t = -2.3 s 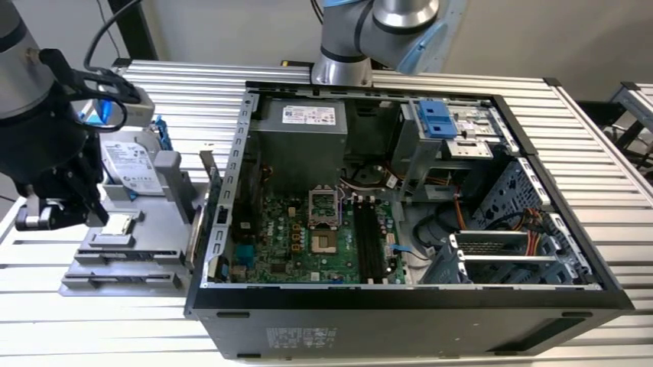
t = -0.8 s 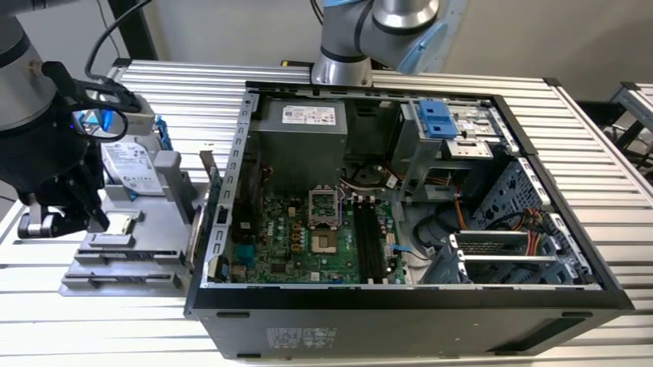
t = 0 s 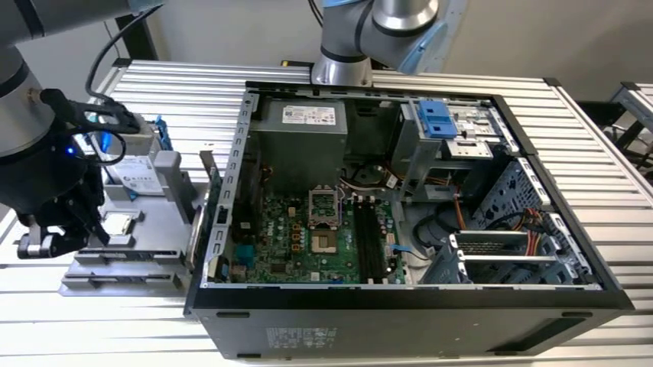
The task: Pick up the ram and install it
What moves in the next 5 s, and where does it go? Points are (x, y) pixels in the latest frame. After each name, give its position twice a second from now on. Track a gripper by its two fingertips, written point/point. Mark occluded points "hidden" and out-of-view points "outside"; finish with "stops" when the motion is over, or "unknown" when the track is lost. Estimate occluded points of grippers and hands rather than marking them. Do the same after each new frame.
gripper: (99, 242)/(99, 242) (100, 251)/(100, 251) (100, 259)/(100, 259) (102, 261)/(102, 261) (102, 260)/(102, 260) (109, 224)/(85, 290) (109, 224)/(85, 291) (112, 225)/(89, 291) (115, 229)/(93, 294) (118, 231)/(97, 296) (116, 236)/(96, 300)

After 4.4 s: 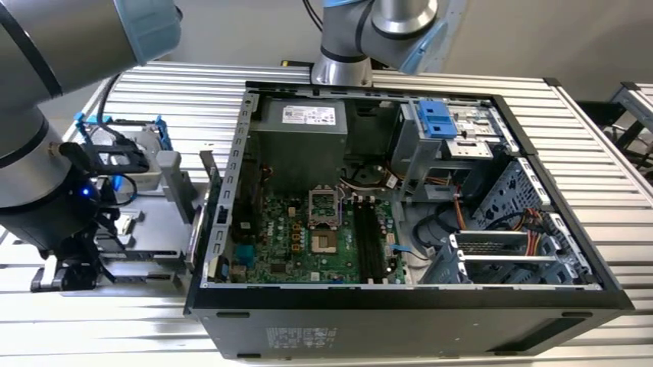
gripper: (117, 231)/(96, 295) (117, 235)/(97, 299) (115, 238)/(96, 301) (120, 240)/(102, 303) (122, 243)/(105, 305) (124, 245)/(107, 307) (124, 245)/(106, 306) (125, 242)/(108, 303) (126, 242)/(108, 303) (121, 275)/(121, 275) (121, 275)/(121, 275)

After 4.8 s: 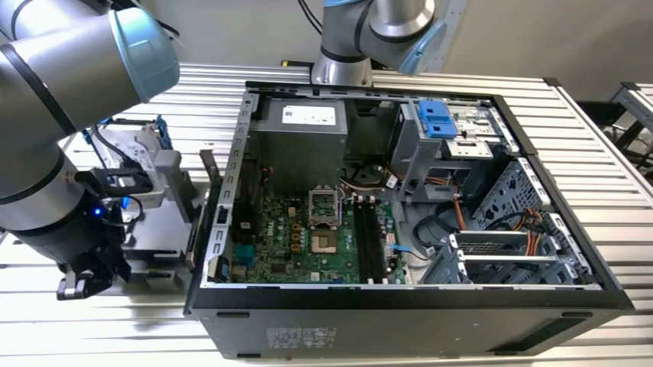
RAM stick: (120, 278) (120, 277) (119, 276) (118, 274) (113, 268) (107, 259) (101, 251) (94, 242) (86, 231) (79, 221) (71, 214)
gripper: (121, 275)/(121, 275) (121, 275)/(121, 275) (121, 275)/(121, 275) (121, 274)/(121, 274) (114, 267)/(114, 267) (107, 259)/(107, 259) (100, 250)/(100, 250) (92, 241)/(92, 241) (83, 230)/(83, 230) (74, 220)/(74, 220) (67, 211)/(67, 211)

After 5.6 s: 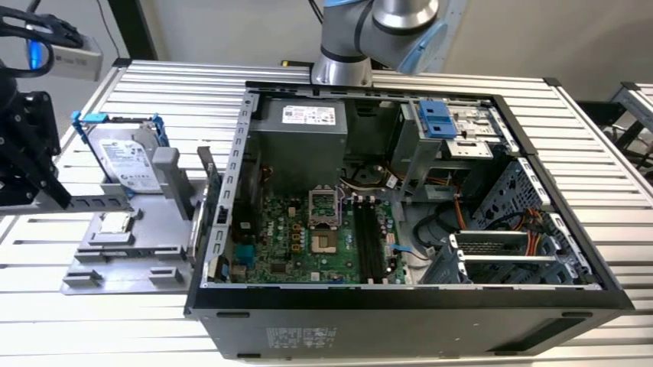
RAM stick: (61, 205) (52, 193) (42, 181) (35, 172) (43, 168) (62, 168) (79, 169) (91, 169) (100, 169) (109, 169) (117, 169)
gripper: (58, 201)/(58, 201) (49, 191)/(49, 191) (36, 176)/(36, 176) (27, 165)/(27, 165) (36, 165)/(36, 165) (61, 165)/(61, 165) (82, 166)/(82, 166) (90, 166)/(90, 166) (91, 166)/(91, 166) (95, 166)/(95, 166) (119, 166)/(119, 166)

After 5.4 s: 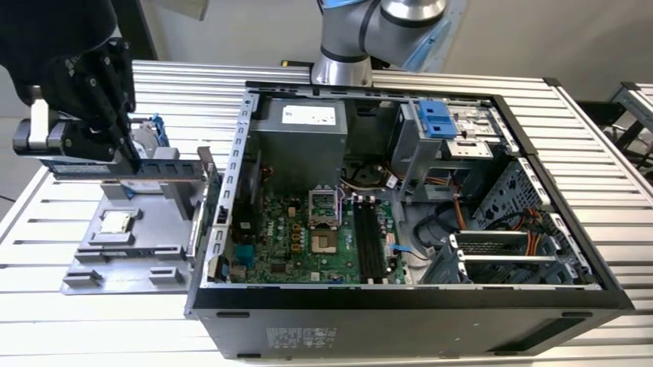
RAM stick: (124, 169) (141, 169) (157, 170) (173, 170) (190, 170) (209, 171) (228, 171) (247, 171) (267, 171) (288, 171) (309, 170)
gripper: (130, 166)/(130, 166) (145, 166)/(145, 166) (163, 167)/(163, 167) (181, 167)/(181, 167) (197, 167)/(197, 167) (215, 167)/(215, 167) (235, 168)/(235, 168) (253, 168)/(253, 168) (272, 168)/(272, 168) (293, 169)/(293, 169) (312, 169)/(312, 169)

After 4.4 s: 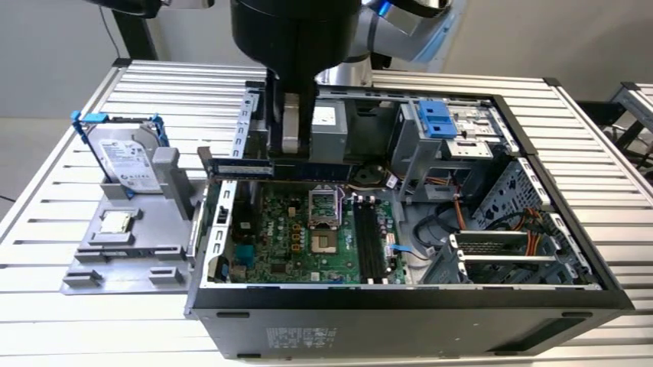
RAM stick: (284, 171) (305, 171) (323, 171) (340, 171) (346, 172) (353, 172) (360, 172) (365, 172) stops
gripper: (288, 169)/(288, 169) (308, 169)/(308, 169) (329, 169)/(329, 169) (348, 169)/(348, 169) (363, 170)/(363, 170) (367, 170)/(367, 170) stops

